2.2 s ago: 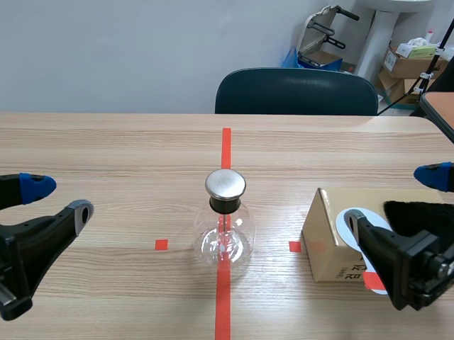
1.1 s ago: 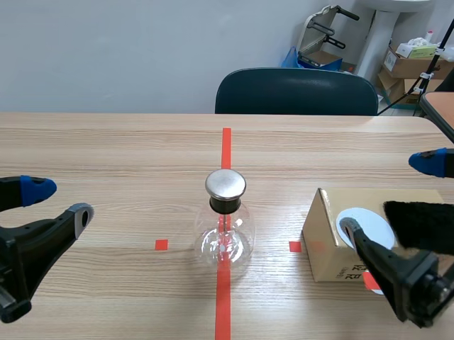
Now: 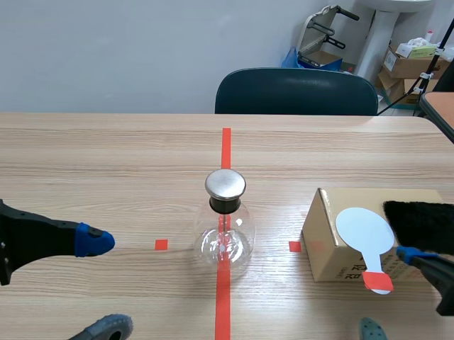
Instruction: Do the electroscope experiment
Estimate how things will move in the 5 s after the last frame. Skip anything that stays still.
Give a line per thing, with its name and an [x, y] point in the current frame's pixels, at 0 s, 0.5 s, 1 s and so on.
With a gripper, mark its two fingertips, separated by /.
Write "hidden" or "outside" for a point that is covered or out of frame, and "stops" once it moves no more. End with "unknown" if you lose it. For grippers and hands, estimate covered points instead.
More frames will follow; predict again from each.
robot's left gripper: [114, 250]/[127, 317] [114, 251]/[127, 319] [115, 263]/[126, 339] [115, 264]/outside [115, 264]/outside [116, 257]/[126, 334] stops
robot's right gripper: [367, 327]/[403, 262] [361, 296]/[397, 237] [364, 300]/[399, 241] [365, 289]/[384, 255] [378, 273]/[378, 272] [378, 273]/[379, 272] [378, 273]/[379, 272] [378, 273]/[379, 272] [378, 273]/[379, 272] [376, 278]/[376, 277] [376, 277]/[376, 276]

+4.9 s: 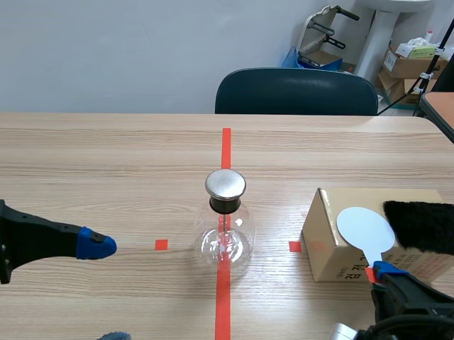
white paddle with red tape: [369, 242] [369, 242] [369, 242] [368, 242] [367, 242] [367, 242] [367, 242] [378, 199] [379, 164] [335, 159] [312, 161]
robot's left gripper: [116, 257]/[126, 334] [116, 257]/[126, 334] [116, 257]/[126, 334] [116, 257]/[126, 334] [116, 257]/[126, 334] [116, 257]/[126, 334] [117, 263]/[125, 323] [148, 254]/[151, 264] [180, 235]/[180, 235] [182, 231]/[182, 231] [183, 242]/[183, 242]
robot's right gripper: [376, 277]/[376, 276] [376, 277]/[376, 276] [376, 277]/[376, 276] [376, 277]/[376, 276] [374, 277]/[375, 276] [374, 277]/[375, 276] [374, 277]/[375, 276] [379, 268]/[379, 267] [395, 173]/[396, 172] [336, 161]/[336, 160] [305, 200]/[305, 199]

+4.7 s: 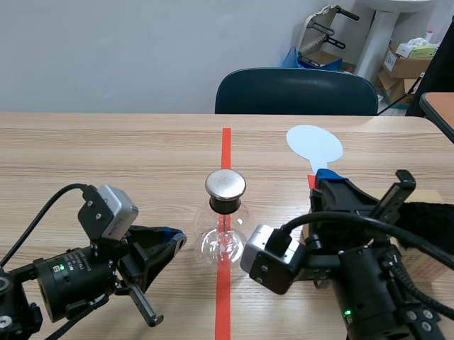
white paddle with red tape: [317, 157] [308, 164] [301, 171] [301, 171] [301, 171] [302, 171] [302, 171] [302, 171] [302, 171] [302, 171] [295, 172]
robot's left gripper: [185, 238]/[185, 238] [183, 242]/[183, 242] [191, 244]/[191, 244] stops
robot's right gripper: [319, 184]/[320, 183] [303, 200]/[303, 199] stops

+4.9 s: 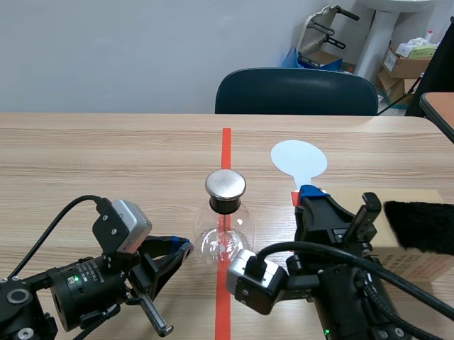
white paddle with red tape: [302, 171] [270, 176] [238, 181] [230, 183] [277, 174] [323, 171] [328, 171] [300, 174] [267, 178] [234, 183] [260, 176]
robot's right gripper: [303, 200]/[304, 199] [301, 200]/[301, 199] [250, 212]/[250, 211] [242, 215]/[242, 214] [283, 202]/[283, 201] [326, 199]/[327, 198] [332, 199]/[332, 198] [282, 203]/[282, 202] [242, 215]/[242, 214] [240, 216]/[240, 215] [263, 207]/[263, 206]

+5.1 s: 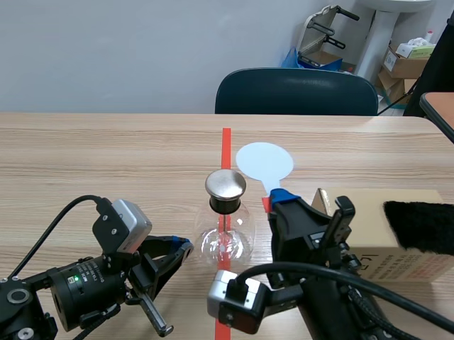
white paddle with red tape: [268, 174] [325, 171] [325, 171] [325, 171] [325, 171] [327, 167] [366, 160] [434, 166] [444, 168] [449, 180] [437, 226]
robot's left gripper: [192, 247]/[192, 247] [192, 247]/[192, 247] [192, 247]/[192, 247] [192, 247]/[192, 247] [192, 247]/[192, 247] [192, 247]/[192, 247] [192, 247]/[192, 247] [192, 247]/[192, 247] [168, 242]/[176, 253] [107, 266]/[112, 287] [83, 298]/[82, 327]
robot's right gripper: [277, 204]/[277, 203] [325, 199]/[325, 198] [325, 199]/[325, 198] [325, 199]/[325, 198] [324, 199]/[324, 198] [324, 199]/[324, 198] [356, 177]/[357, 176] [453, 199]/outside outside outside [449, 263]/[450, 262]

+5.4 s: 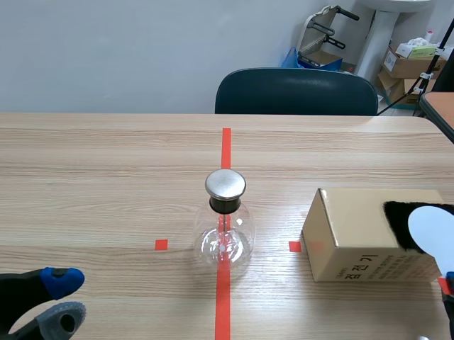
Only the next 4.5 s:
white paddle with red tape: [440, 243] [441, 246] [443, 250] [437, 250] [440, 249] [450, 246] [438, 246] [432, 247] [436, 248] [442, 247]
robot's left gripper: [78, 281]/[77, 306] [84, 291]/[88, 323] [84, 291]/[88, 322] [84, 291]/[88, 323] [85, 292]/[88, 323] [85, 292]/[89, 324] [85, 292]/[89, 324] [84, 284]/[89, 333] stops
robot's right gripper: [449, 287]/[450, 286] [429, 289]/[430, 288] [444, 296]/[445, 295] [448, 294]/[449, 293] outside outside outside outside outside outside

